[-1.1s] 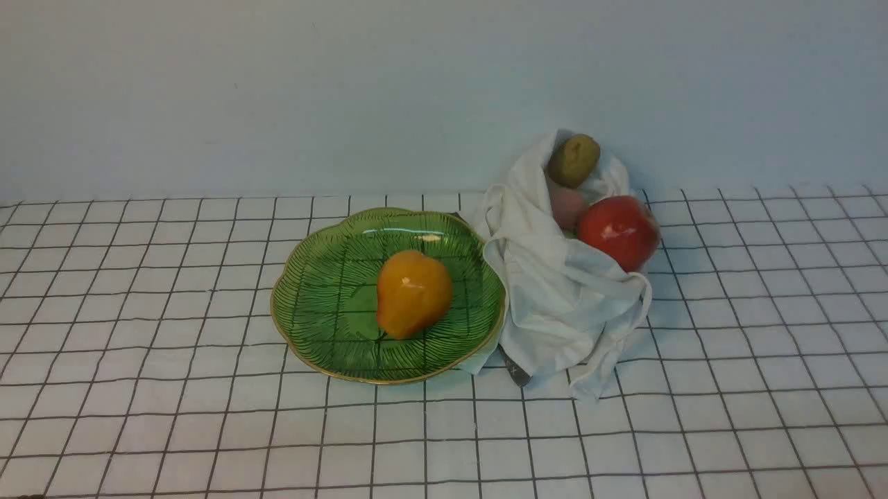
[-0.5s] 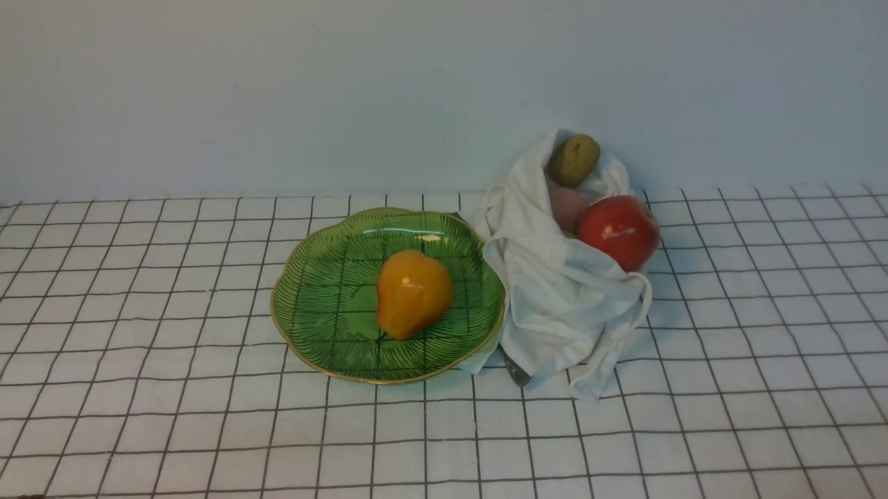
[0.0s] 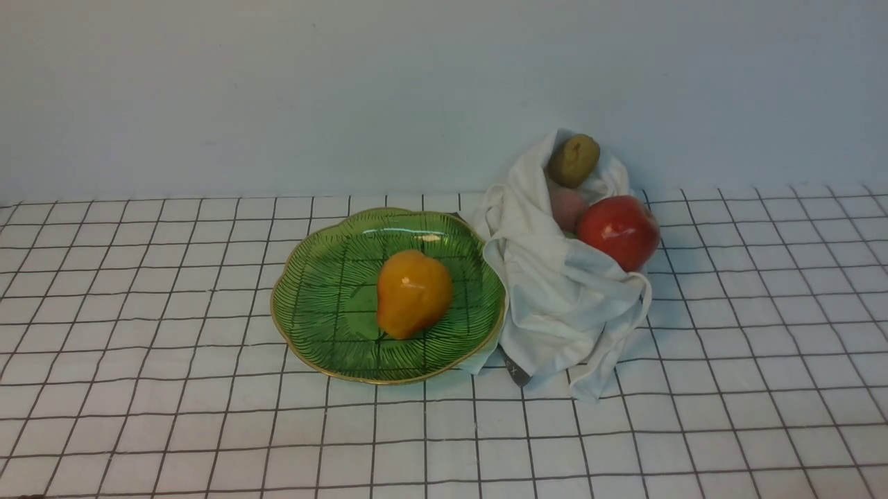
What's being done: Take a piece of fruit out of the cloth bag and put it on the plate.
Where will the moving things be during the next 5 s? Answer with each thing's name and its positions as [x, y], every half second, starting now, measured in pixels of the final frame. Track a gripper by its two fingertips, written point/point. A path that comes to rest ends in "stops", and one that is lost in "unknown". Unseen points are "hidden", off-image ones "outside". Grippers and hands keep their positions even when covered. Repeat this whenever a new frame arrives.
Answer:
red apple: [617, 234] [617, 234] [617, 234] [617, 234] [617, 234] [618, 233] [621, 221] [625, 210] [559, 180] [399, 279] [397, 317]
yellow-orange pear: [413, 294] [413, 294] [413, 294] [413, 294] [413, 294] [413, 294] [411, 294] [410, 294] [409, 294] [388, 283] [347, 270]
robot's right gripper: outside outside outside outside [825, 326]/[829, 326] [616, 221]/[675, 216] [579, 232]/[634, 221] [597, 225]/[638, 213] [549, 127]/[597, 118] [382, 257]/[437, 232] [442, 201]/[489, 171]

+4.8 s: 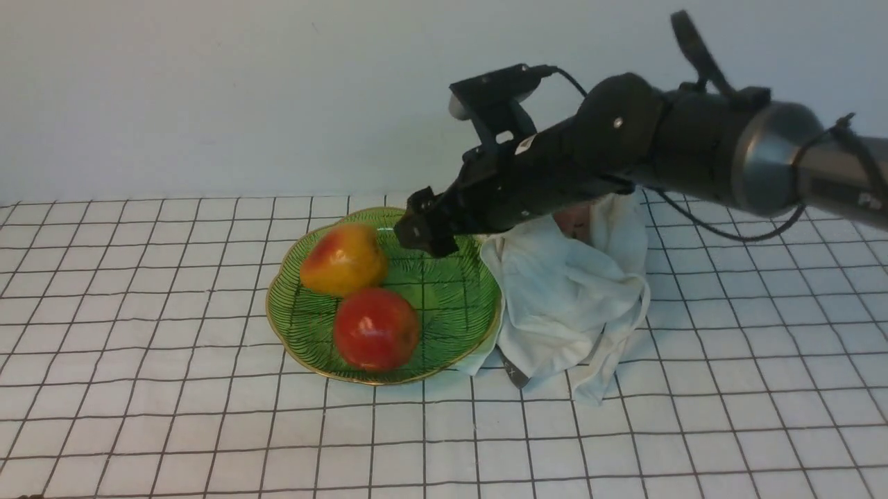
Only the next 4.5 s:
red apple: [376, 330] [438, 292] [447, 282] [442, 280] stops
yellow-orange pear: [346, 261] [350, 289] [349, 304] [346, 316] [351, 314] [346, 320] stops
robot's right gripper: [402, 236]/[458, 207] [611, 65]/[620, 58] outside outside outside outside outside stops

